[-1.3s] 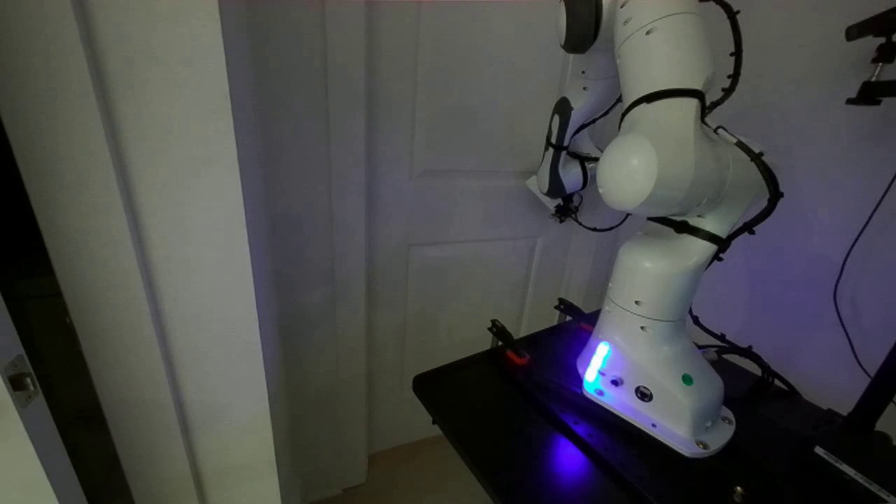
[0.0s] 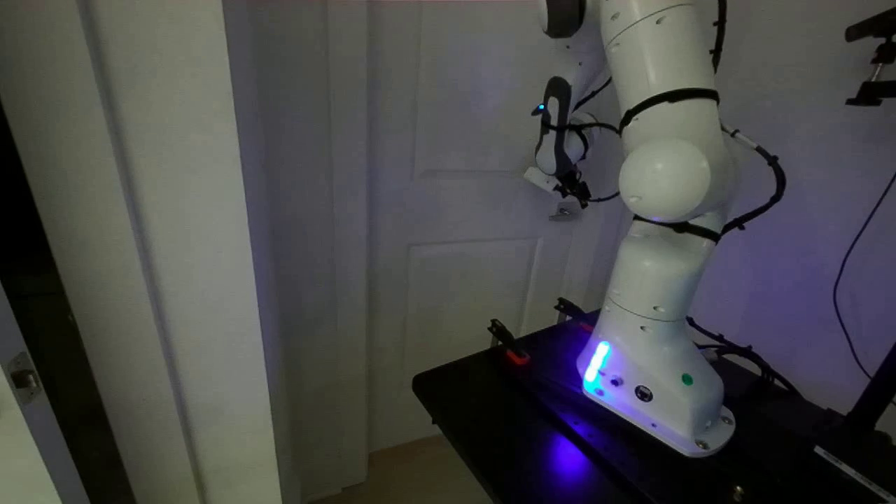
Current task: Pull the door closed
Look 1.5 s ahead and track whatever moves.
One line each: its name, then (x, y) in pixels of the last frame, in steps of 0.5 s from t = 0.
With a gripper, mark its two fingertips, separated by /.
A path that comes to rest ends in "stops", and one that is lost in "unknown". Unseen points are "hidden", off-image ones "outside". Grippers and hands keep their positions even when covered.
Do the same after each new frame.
gripper: (584, 206)/(566, 197) (570, 181)/(550, 177) (572, 155)/(545, 155) (575, 153)/(543, 153)

